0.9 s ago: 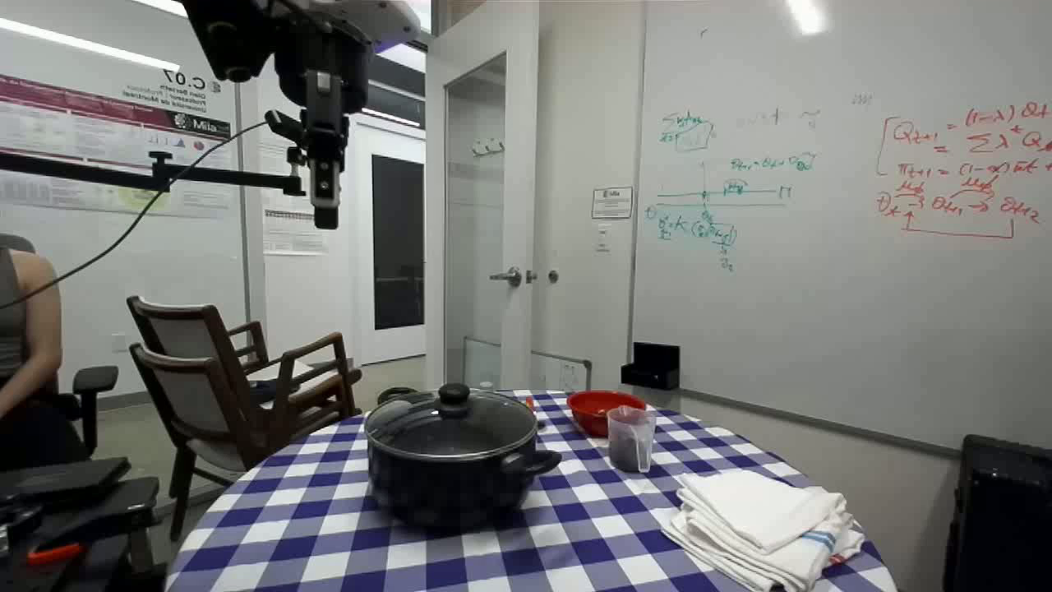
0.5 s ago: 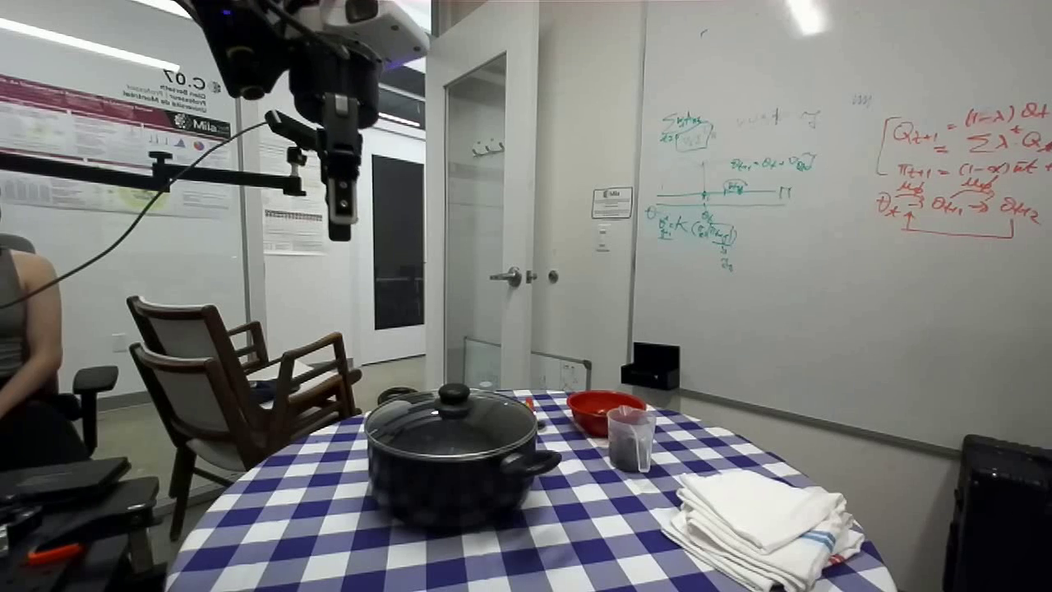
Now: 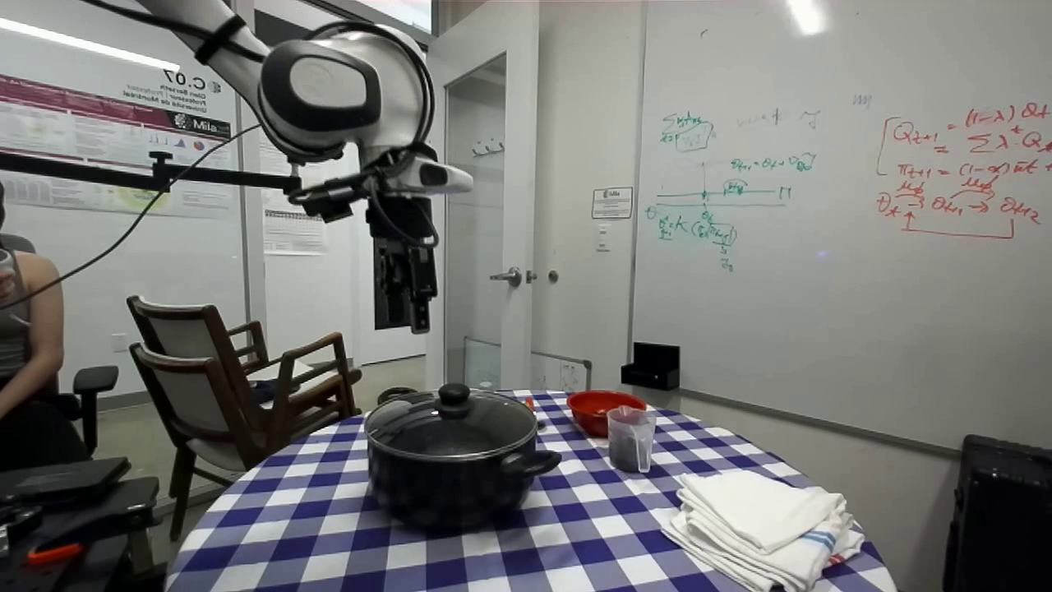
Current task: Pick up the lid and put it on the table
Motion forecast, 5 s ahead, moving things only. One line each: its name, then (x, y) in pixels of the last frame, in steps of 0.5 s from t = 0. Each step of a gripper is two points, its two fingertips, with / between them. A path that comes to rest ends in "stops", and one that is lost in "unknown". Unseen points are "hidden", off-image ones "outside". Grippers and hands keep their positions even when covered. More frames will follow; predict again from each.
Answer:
glass pot lid with black knob: (450, 423) (450, 423) (450, 423) (450, 423) (449, 423) (450, 414) (451, 395) (441, 384) (356, 451) (285, 526) (289, 577)
gripper: (422, 335)/(399, 326) (447, 381)/(419, 362) (471, 394)/(441, 375) (465, 402)/(435, 382) (456, 406)/(437, 392) (455, 405)/(439, 394) (460, 389)/(441, 380) (452, 361)/(432, 353) (375, 415)/(365, 399) (266, 501)/(283, 470) (259, 587)/(296, 545)

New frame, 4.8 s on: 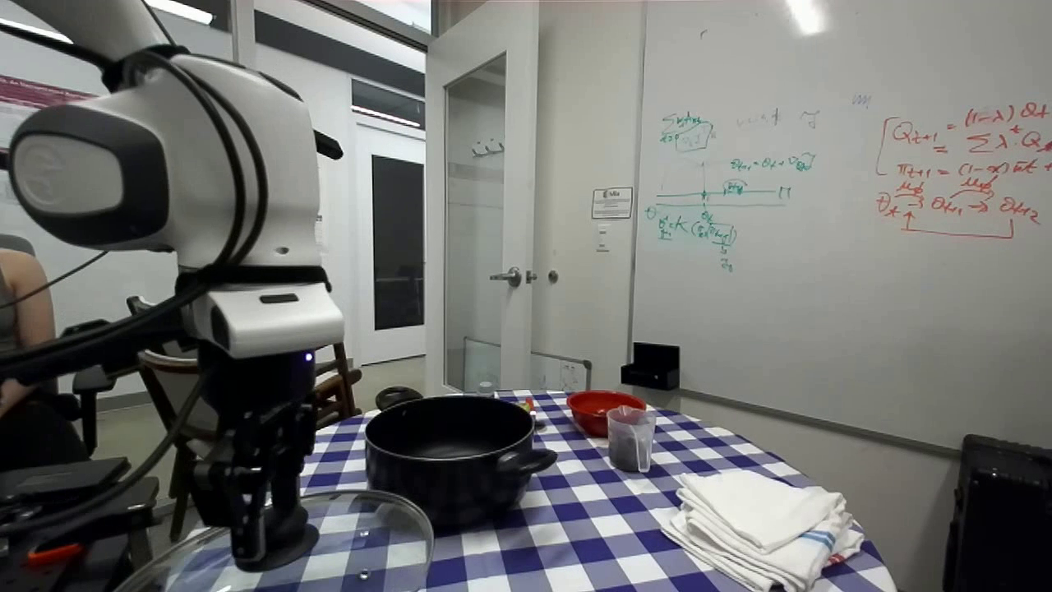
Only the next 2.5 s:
glass pot lid with black knob: (268, 571) (322, 586) (365, 589) (395, 590) stops
gripper: (253, 558)/(285, 519) outside/(325, 559) outside/(375, 563) outside/(404, 585) outside/(413, 581) unknown

